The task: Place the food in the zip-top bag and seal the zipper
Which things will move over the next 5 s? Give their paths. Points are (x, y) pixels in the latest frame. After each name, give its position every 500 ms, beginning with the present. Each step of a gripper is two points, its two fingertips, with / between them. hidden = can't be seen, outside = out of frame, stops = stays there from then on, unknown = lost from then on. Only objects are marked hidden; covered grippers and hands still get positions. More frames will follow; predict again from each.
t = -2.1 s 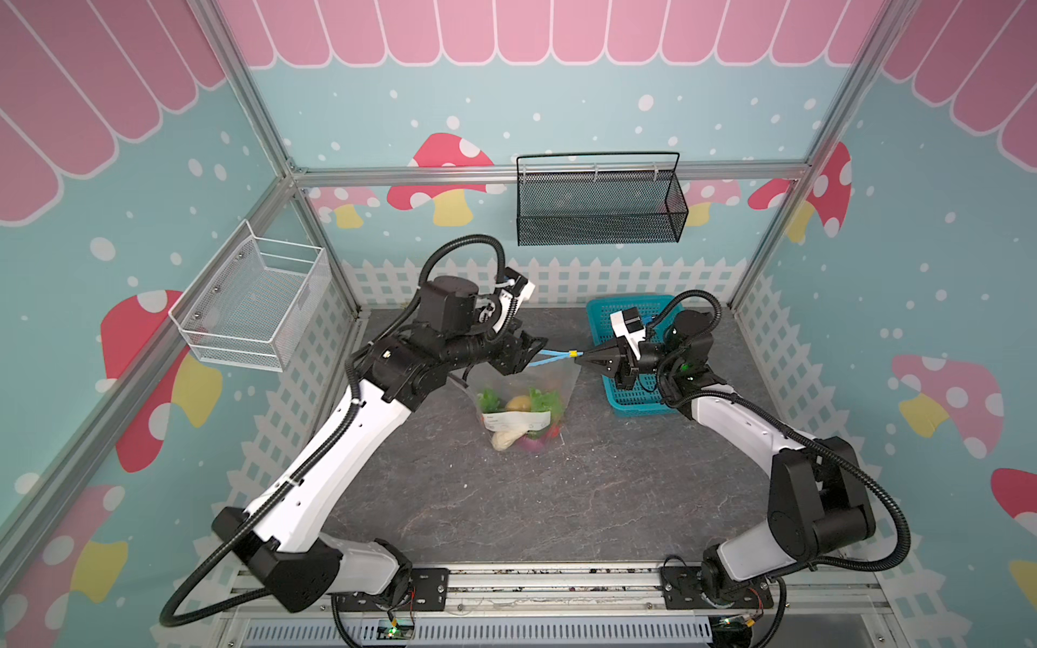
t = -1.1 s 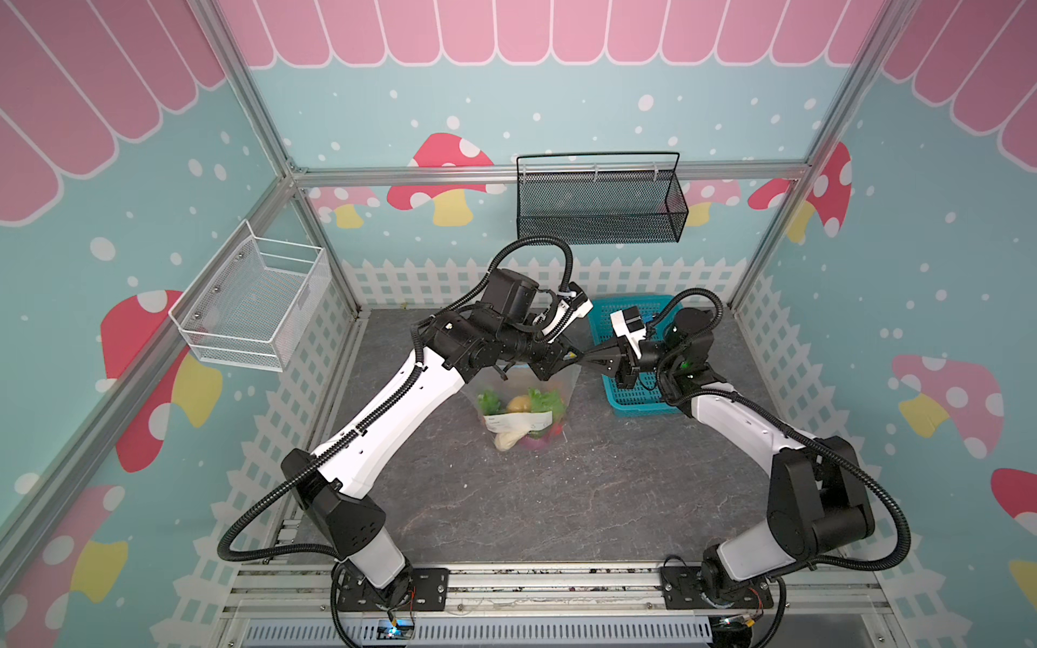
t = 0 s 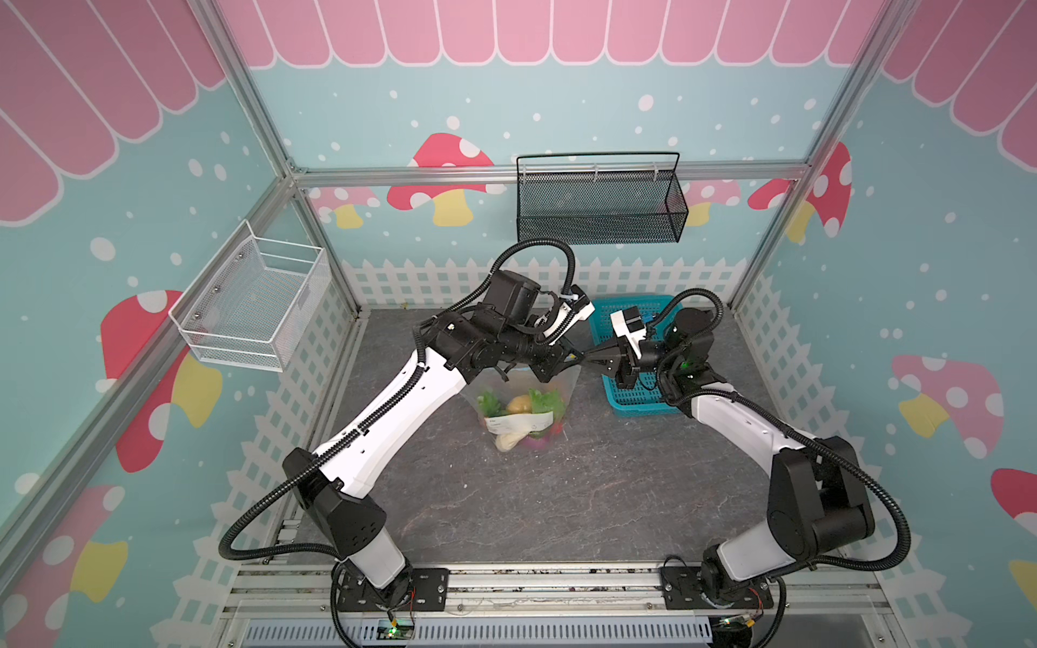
clear zip-top bag of toy vegetables: (522, 399) (522, 399) (522, 399) (527, 399) (533, 397) stops
robot's left gripper: (576, 352)/(582, 360) (576, 355)/(578, 357) (571, 356)/(571, 357) (553, 360)/(554, 361) (528, 369)/(528, 369) (504, 384)/(505, 385) (489, 395)/(489, 396) (485, 397)/(486, 398) (484, 382)/(506, 401) (532, 355)/(549, 370) (542, 364)/(543, 364)
robot's right gripper: (576, 359)/(576, 357) (576, 358)/(576, 357) (577, 358)/(577, 357) (582, 354)/(582, 353) (591, 348)/(591, 347) stops

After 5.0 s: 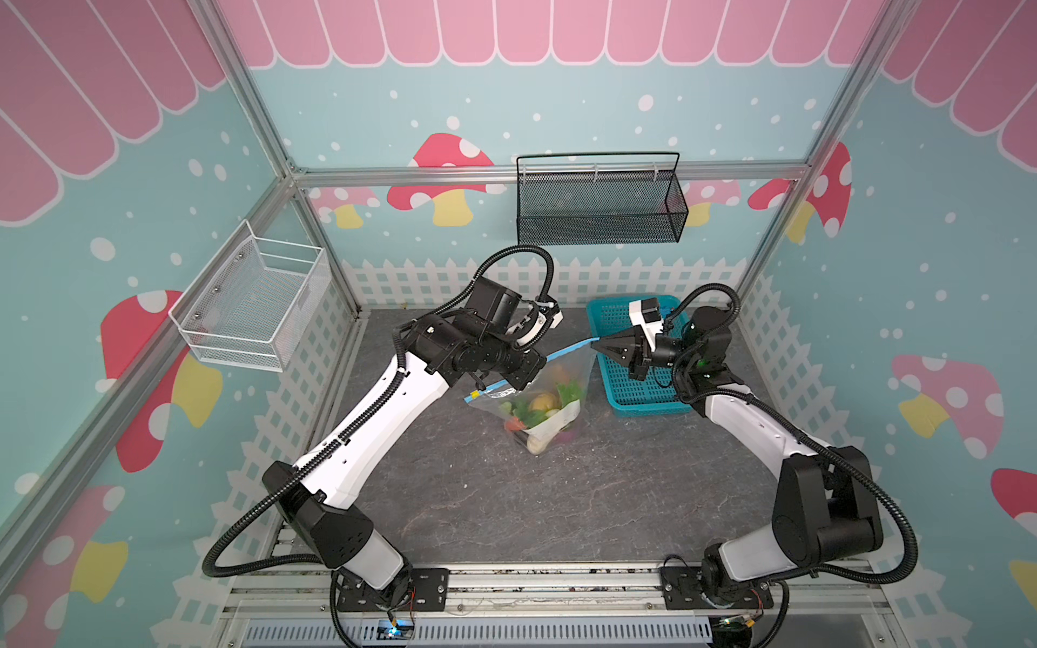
clear zip-top bag of toy vegetables: (540, 397) (540, 394) (541, 394) (535, 387) (552, 392) (579, 386) (580, 384) (539, 390) (506, 400) (496, 408) (496, 408)
robot's left gripper: (542, 364)/(543, 364) (541, 363)/(542, 363) (546, 355)/(546, 355) (536, 344)/(537, 344) (557, 343)/(558, 343) (592, 341)/(593, 341) (578, 348)/(578, 348) (498, 377)/(498, 377) (455, 391)/(456, 390) (422, 404)/(445, 394) (411, 382)/(449, 369)
robot's right gripper: (592, 343)/(592, 342) (599, 372)/(608, 350) (602, 398)/(615, 382) (602, 394)/(617, 379) (608, 386)/(626, 372) (614, 380)/(635, 367) (614, 373)/(634, 361) (611, 373)/(631, 361) (614, 376)/(635, 364) (632, 397)/(654, 394) (638, 403)/(664, 420)

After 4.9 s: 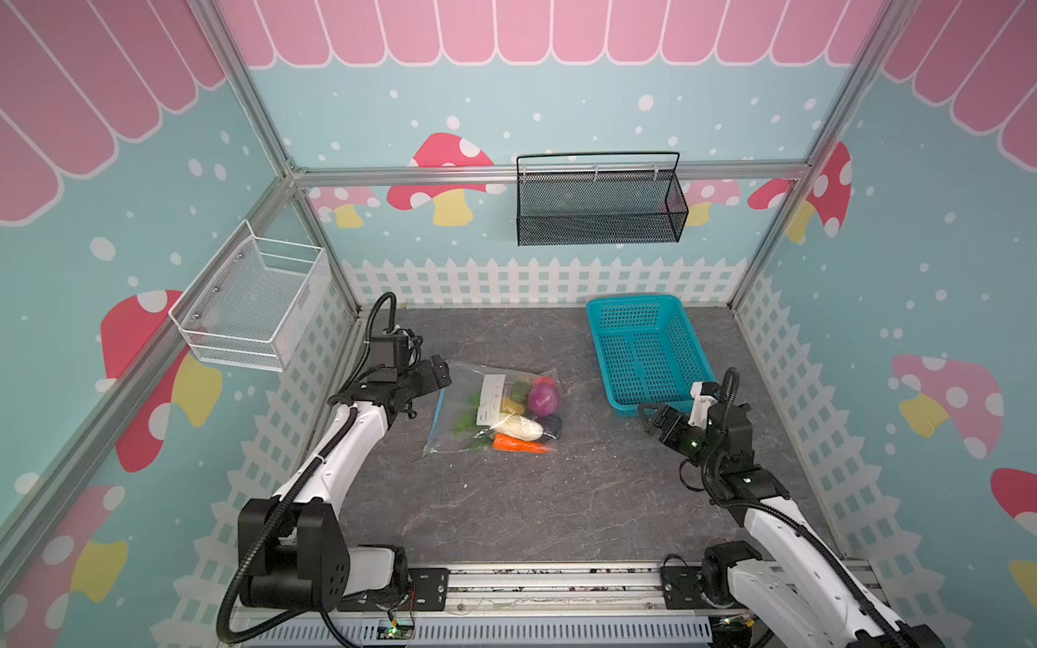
robot's left gripper: (408, 381)/(446, 368) (417, 386)/(454, 373) (417, 386)/(454, 375) (389, 411)/(429, 398) (387, 397)/(425, 388) (391, 390)/(430, 381) (392, 386)/(431, 378) stops
robot's right gripper: (640, 406)/(667, 422) (628, 391)/(652, 406) (615, 375)/(639, 387) (654, 378)/(698, 373) (674, 397)/(722, 395) (677, 396)/(725, 394) (668, 405)/(712, 403) (667, 395)/(711, 393) stops

